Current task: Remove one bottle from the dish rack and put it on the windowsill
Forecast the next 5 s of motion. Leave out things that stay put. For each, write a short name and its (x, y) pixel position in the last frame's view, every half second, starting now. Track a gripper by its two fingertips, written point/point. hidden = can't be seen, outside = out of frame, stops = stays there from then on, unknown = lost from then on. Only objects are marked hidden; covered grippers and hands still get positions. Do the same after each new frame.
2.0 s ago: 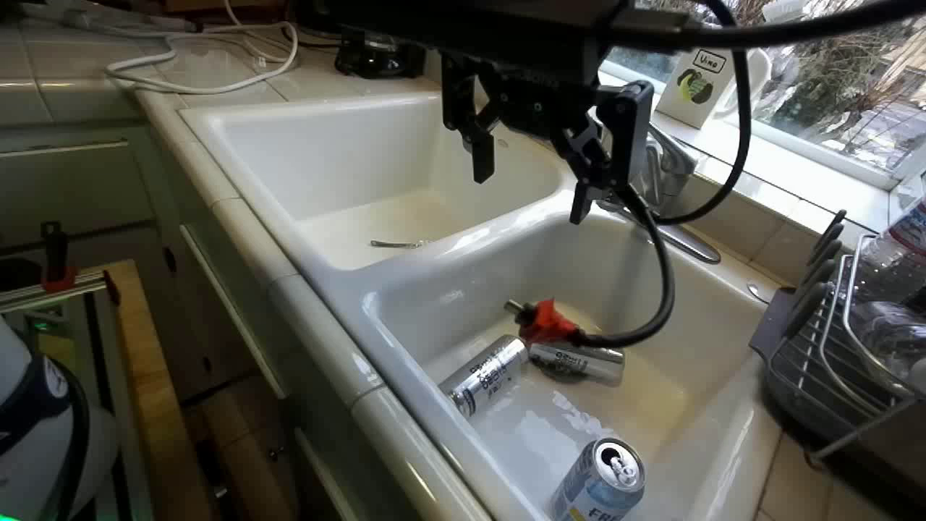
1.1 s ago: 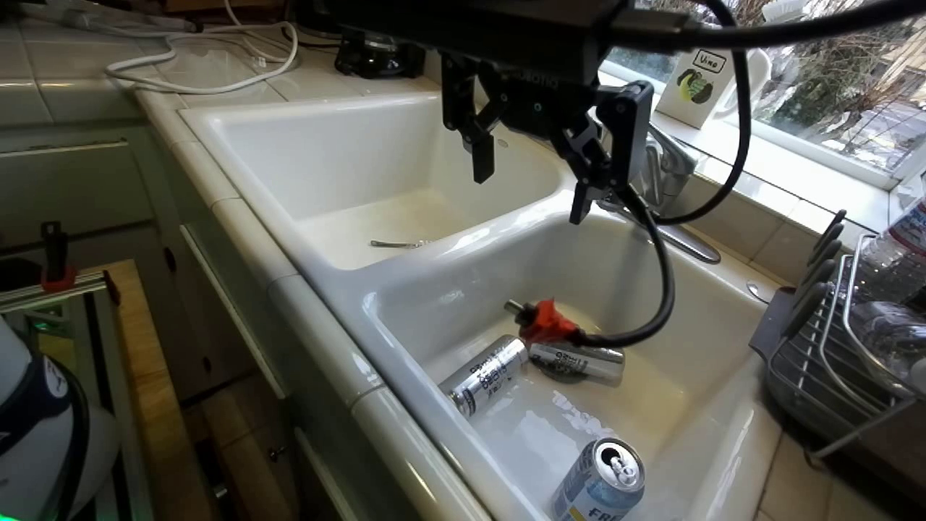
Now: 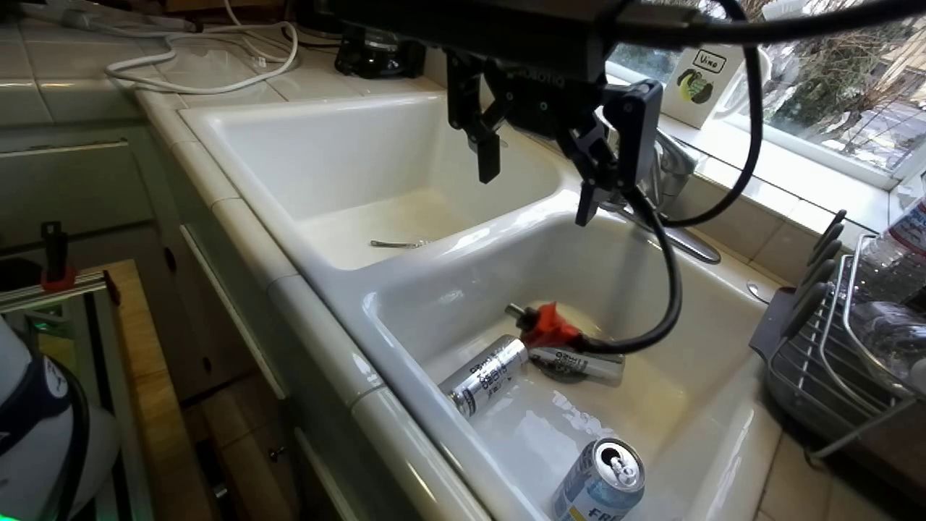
clear plastic bottle with white cap: (894, 340) (886, 335) (878, 330) (870, 325) (863, 320) (870, 324) stops
gripper: (581, 215)/(490, 181) (771, 171)/(622, 128) outside outside outside outside outside outside/(898, 284) outside/(832, 304) outside/(861, 319) outside/(858, 309)

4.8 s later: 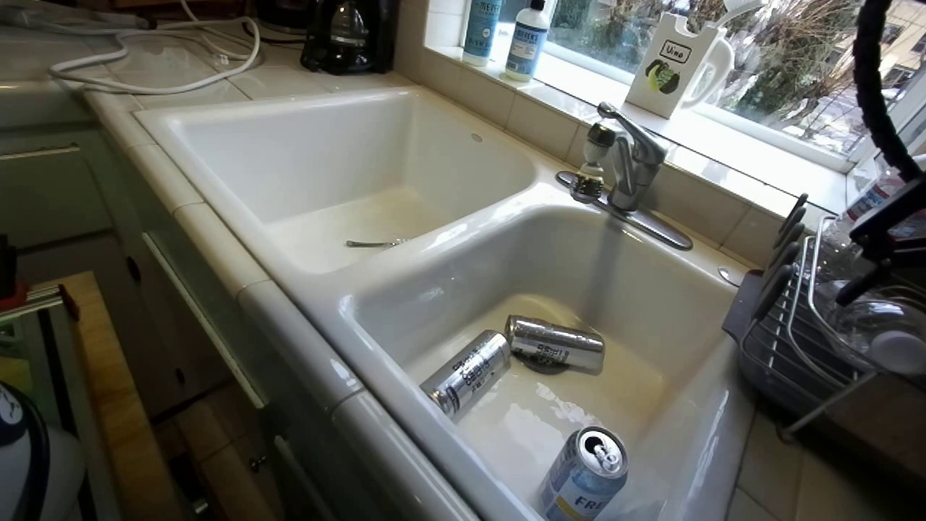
clear plastic bottle with white cap: (870, 324) (870, 324) (870, 324) (868, 320) hidden hidden hidden hidden (752, 1) (771, 4) (780, 30)
gripper: outside/(862, 308) outside/(848, 310) outside/(834, 328) outside/(863, 341) outside/(892, 339) outside outside outside (839, 9)/(807, 6) (845, 7)/(812, 3) (786, 49)/(760, 40)

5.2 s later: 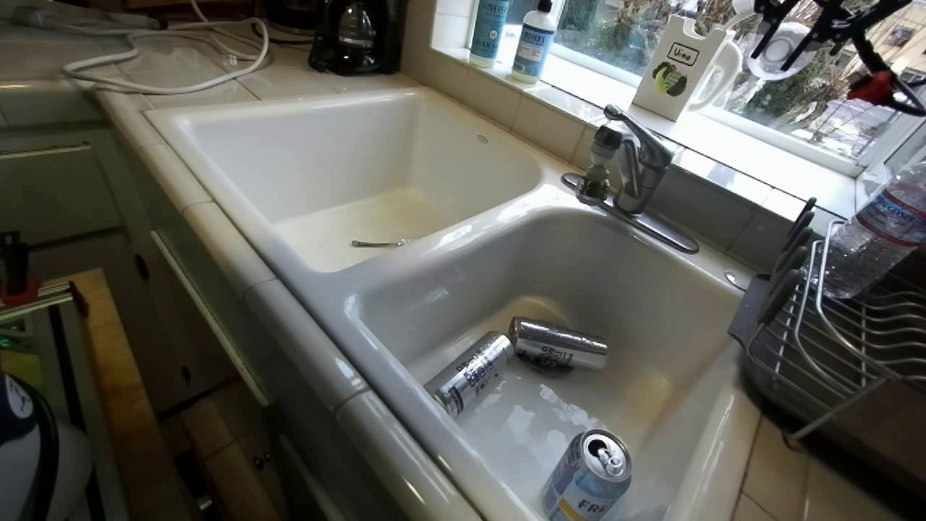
clear plastic bottle with white cap: (778, 45) (767, 92) (755, 105) (737, 116) (723, 126) (714, 133) (708, 136) (704, 135) stops
gripper: (787, 69)/(762, 59) (763, 127)/(742, 116) (764, 128)/(744, 118) (739, 142)/(721, 133) (720, 149)/(702, 141) (715, 156)/(697, 149) (707, 151)/(689, 145) (699, 151)/(682, 145) (709, 151)/(670, 135) (740, 122)/(683, 101) (760, 60)/(693, 41)

